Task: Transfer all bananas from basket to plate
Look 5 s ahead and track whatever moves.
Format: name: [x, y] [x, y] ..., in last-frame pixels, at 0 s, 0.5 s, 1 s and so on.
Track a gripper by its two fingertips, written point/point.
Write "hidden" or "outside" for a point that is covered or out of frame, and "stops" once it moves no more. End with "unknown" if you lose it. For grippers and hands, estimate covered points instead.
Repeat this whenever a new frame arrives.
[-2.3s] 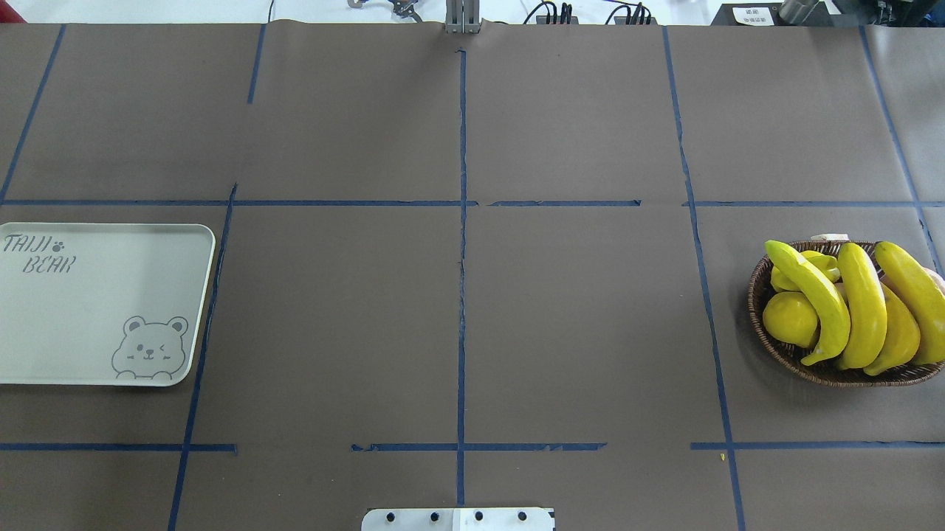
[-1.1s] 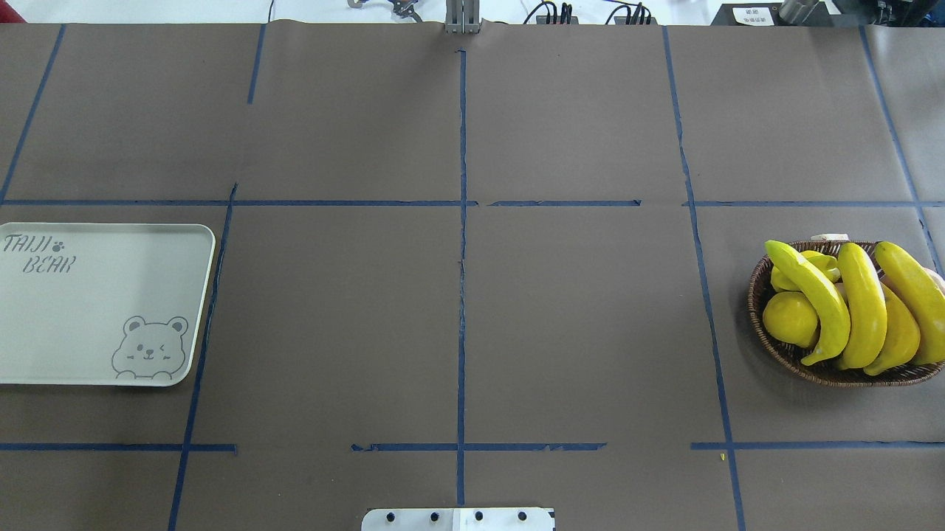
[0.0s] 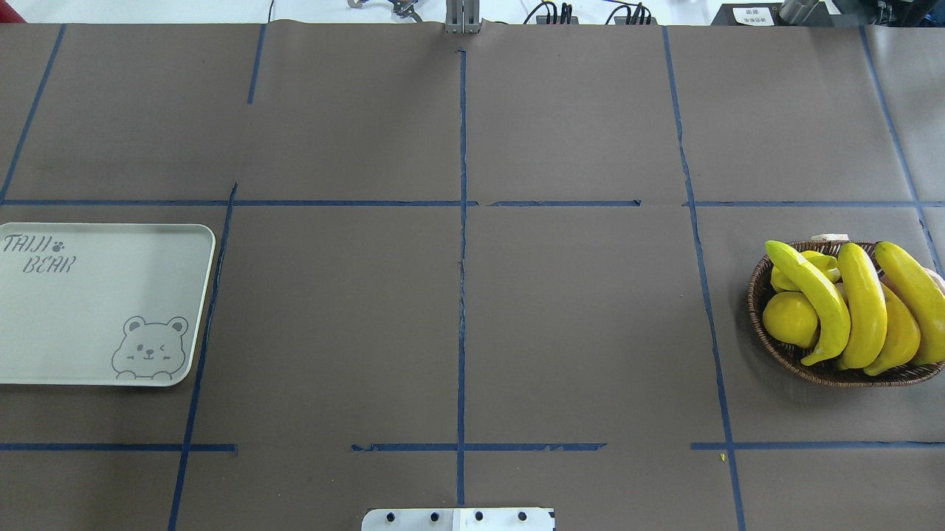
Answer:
yellow banana: [917, 301] [917, 301] [917, 301] [917, 301] [917, 301] [916, 302] [916, 297] [926, 282] [939, 259] hidden [936, 86]
robot's right gripper: outside outside outside outside [929, 313]/outside [918, 322]/outside [916, 323]/outside [930, 311]/outside outside outside outside

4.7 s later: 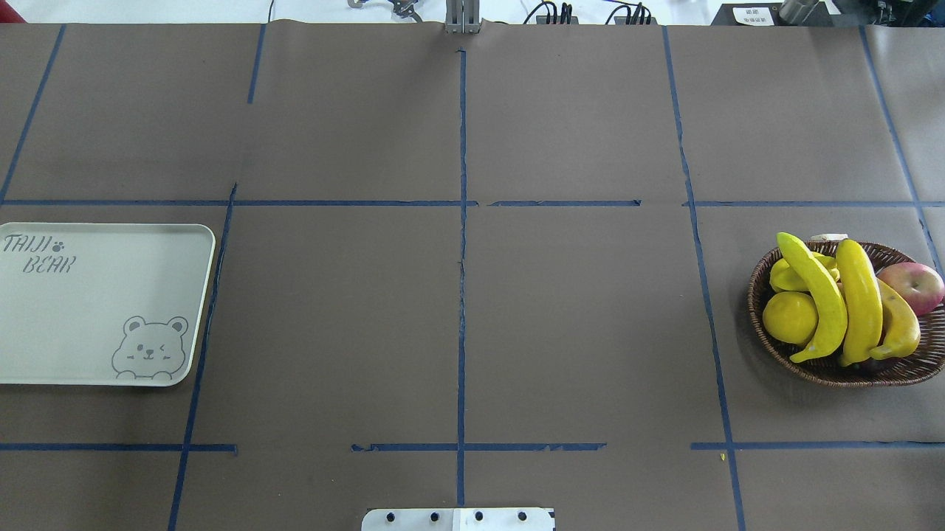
yellow banana: hidden [936, 86] [757, 125] [595, 183] [509, 235] [469, 254] [463, 258] [462, 260] [463, 262] [463, 263] [456, 260]
robot's left gripper: outside outside outside [26, 144]/[75, 142] [209, 145]/[254, 123] [333, 171]/[370, 128] [416, 233]/[453, 185] [445, 259]/[482, 214] [449, 259]/[482, 218] [463, 247]/[477, 230] [457, 244]/[470, 229]
robot's right gripper: outside outside [737, 147]/[763, 145] [579, 210]/[606, 211] [496, 267]/[523, 268] [457, 288]/[485, 289] [450, 288]/[479, 289] [448, 289]/[477, 290] [448, 289]/[477, 290] [445, 291]/[481, 292] [430, 291]/[501, 294]

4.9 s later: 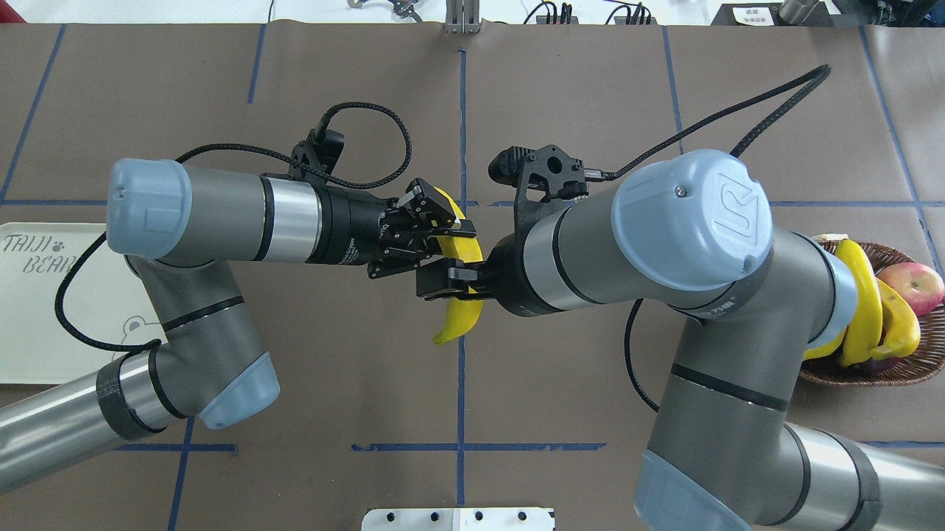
yellow banana: [462, 263] [388, 242] [206, 253] [49, 272] [5, 276] [9, 283] stops
robot's left gripper: [459, 245]/[472, 230] [393, 219]/[407, 205] [206, 237]/[223, 230] [42, 257]/[62, 253] outside/[17, 261] outside/[32, 258] outside/[29, 229] outside/[31, 204] outside/[38, 196] outside/[42, 193] outside/[45, 190]
robot's right gripper: [430, 291]/[501, 294] [462, 279]/[533, 284] [558, 253]/[624, 262] [597, 251]/[661, 261] [599, 252]/[663, 262] [612, 251]/[678, 259] [695, 265]/[765, 261] [784, 273]/[855, 261] [842, 284]/[905, 273] [869, 287]/[927, 282] [871, 295]/[922, 292]

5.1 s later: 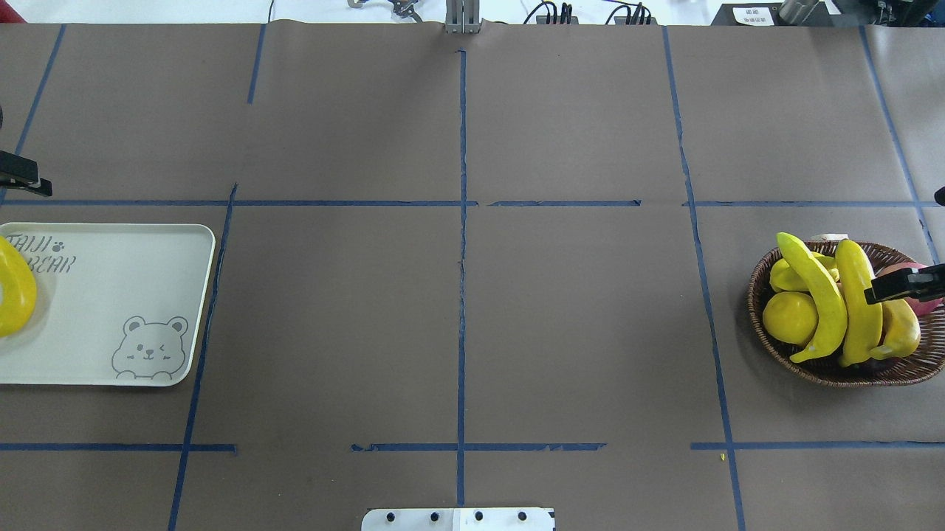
yellow banana: [861, 301] [861, 301] [866, 294] [878, 271] [890, 248] [864, 228] [684, 216] [546, 244] [487, 278] [466, 296] [460, 301]
robot's left gripper: outside/[46, 190] outside/[47, 189] outside/[47, 189] outside/[49, 187] outside/[51, 185] [19, 187]/[77, 175] [177, 169]/[229, 147] [315, 202]/[360, 165] [395, 240]/[433, 194] [429, 259]/[469, 213] [444, 284]/[485, 242]
robot's right gripper: [868, 297]/[917, 294] [850, 312]/[895, 307] [851, 318]/[893, 314] [857, 318]/[882, 315] [887, 297]/[913, 295] [861, 230]/[885, 228] [675, 220]/[700, 218] [527, 264]/[556, 264] [467, 302]/[498, 301] [449, 320]/[480, 317] [443, 324]/[474, 321]

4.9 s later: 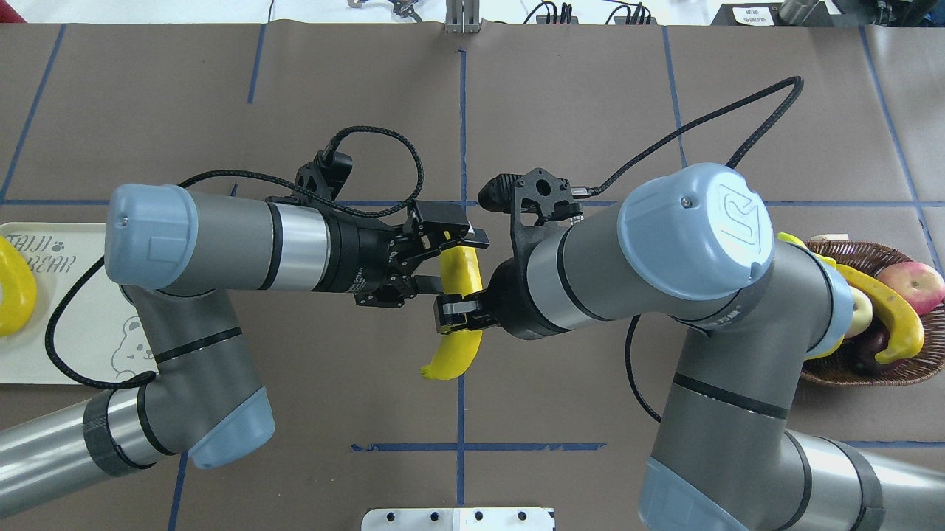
yellow banana: [459, 301] [463, 304] [462, 303] [436, 290] [323, 270] [178, 277] [92, 283] [53, 287] stops
robot's left gripper: [444, 282]/[484, 239] [458, 282]/[485, 254] [462, 278]/[480, 260] [443, 265]/[460, 247] [328, 242]/[349, 229] [174, 257]/[196, 248] [73, 265]/[97, 258] [38, 264]/[67, 258] [25, 258]/[85, 245] [26, 249]/[88, 234] [30, 245]/[91, 230]
robot's right gripper: [443, 324]/[475, 321] [444, 324]/[475, 321] [435, 326]/[488, 322] [446, 328]/[517, 323] [537, 303]/[605, 302] [654, 277]/[720, 278] [738, 267]/[805, 261] [759, 262]/[825, 256] [795, 263]/[861, 252] [810, 275]/[871, 263] [807, 289]/[863, 280]

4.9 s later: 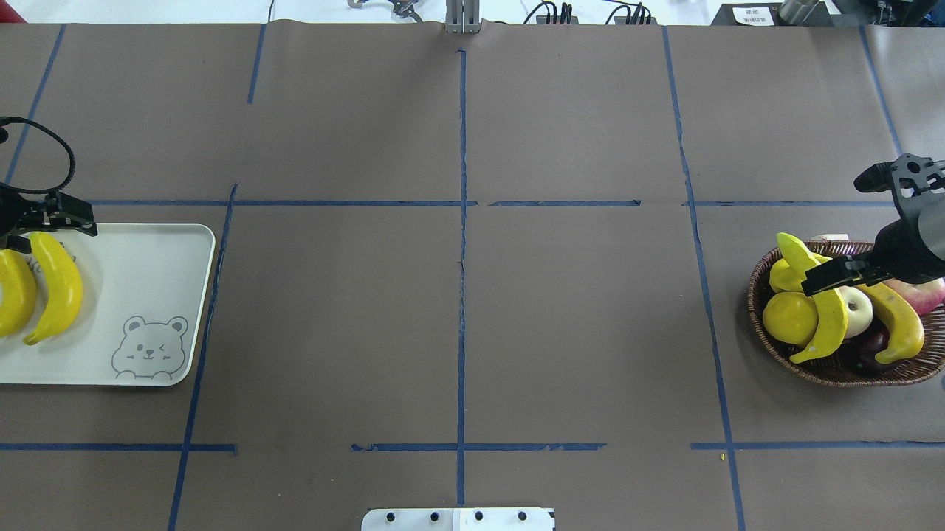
slender bright yellow banana: [821, 295] [821, 295] [821, 295] [821, 295] [821, 295] [820, 295] [836, 276] [720, 252] [572, 233] [495, 264] [470, 277]
robot's left gripper: [29, 245]/[91, 230] [30, 244]/[92, 229] [31, 244]/[93, 228] [33, 243]/[94, 228] [34, 242]/[95, 227] [35, 241]/[96, 226] [39, 238]/[100, 223] [83, 217]/[141, 203] [229, 196]/[282, 179] [335, 213]/[377, 178] [395, 241]/[436, 199]
robot's right gripper: [806, 288]/[863, 279] [813, 296]/[869, 289] [811, 301]/[862, 295] [803, 312]/[853, 305] [805, 314]/[850, 308] [814, 314]/[839, 310] [833, 297]/[859, 296] [740, 242]/[766, 239] [555, 258]/[584, 257] [483, 291]/[514, 291] [453, 306]/[485, 306]

